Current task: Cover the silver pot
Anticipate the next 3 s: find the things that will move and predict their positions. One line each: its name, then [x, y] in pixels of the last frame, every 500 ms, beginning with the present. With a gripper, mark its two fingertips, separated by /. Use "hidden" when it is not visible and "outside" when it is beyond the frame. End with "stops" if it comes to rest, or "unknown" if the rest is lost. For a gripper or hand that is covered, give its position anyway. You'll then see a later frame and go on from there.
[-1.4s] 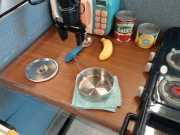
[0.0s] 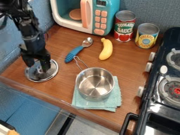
silver pot lid: [42, 70] [45, 63] [49, 55] [66, 53] [95, 69] [97, 79] [99, 79]
black robot gripper: [30, 67]/[46, 72] [37, 62]/[48, 65] [44, 56]/[51, 58] [62, 54]/[67, 55] [91, 70]/[97, 72] [94, 81]/[99, 82] [94, 82]/[103, 84]

